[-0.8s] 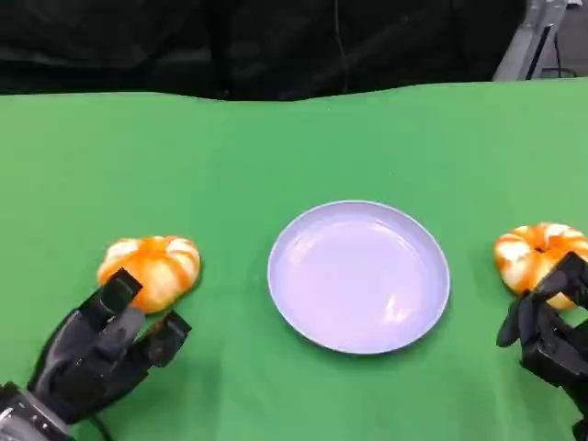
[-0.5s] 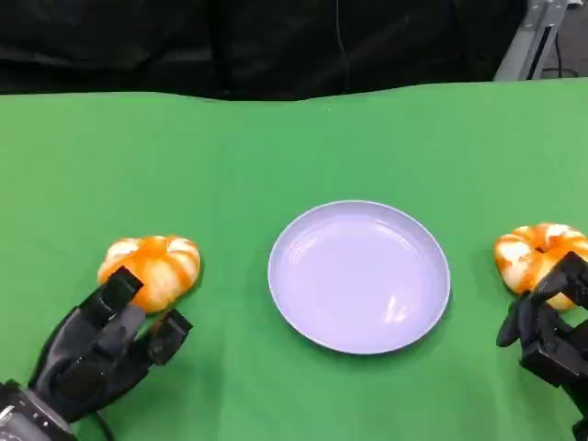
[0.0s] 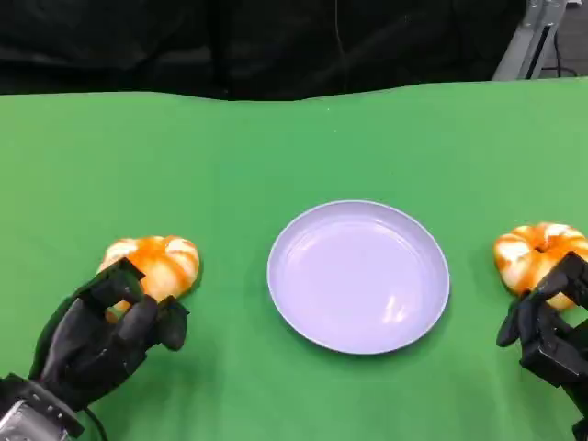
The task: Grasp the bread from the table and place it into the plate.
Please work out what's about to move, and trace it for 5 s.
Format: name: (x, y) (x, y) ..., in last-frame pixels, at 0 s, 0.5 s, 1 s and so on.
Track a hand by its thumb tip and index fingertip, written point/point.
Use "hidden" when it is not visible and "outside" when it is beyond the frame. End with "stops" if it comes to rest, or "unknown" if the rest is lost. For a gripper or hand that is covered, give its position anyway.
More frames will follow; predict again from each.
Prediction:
round orange-striped bread: (150, 273) (150, 273) (150, 273) (150, 273) (150, 273) (153, 273) (158, 264) (231, 245) (303, 227) (365, 250) (372, 277)
left robot hand: (174, 345)/(125, 337) (184, 301)/(188, 224) (156, 319)/(167, 226) (158, 314)/(173, 242) (163, 307)/(178, 243) (166, 303)/(179, 244) (172, 289)/(175, 243) (237, 276)/(246, 227) (303, 264)/(317, 211) (356, 286)/(379, 238) (366, 312)/(387, 267)

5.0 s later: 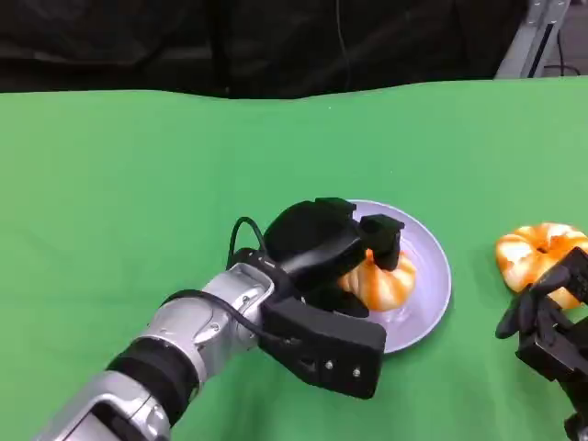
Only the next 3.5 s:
round orange-striped bread: (372, 277) (366, 296) (363, 300) stops
left robot hand: (366, 312)/(387, 267) (356, 316)/(394, 248) (365, 305)/(395, 221) (369, 284)/(394, 219) (299, 314)/(290, 265) (216, 353)/(171, 316) (158, 372)/(101, 345) (147, 377)/(87, 354)

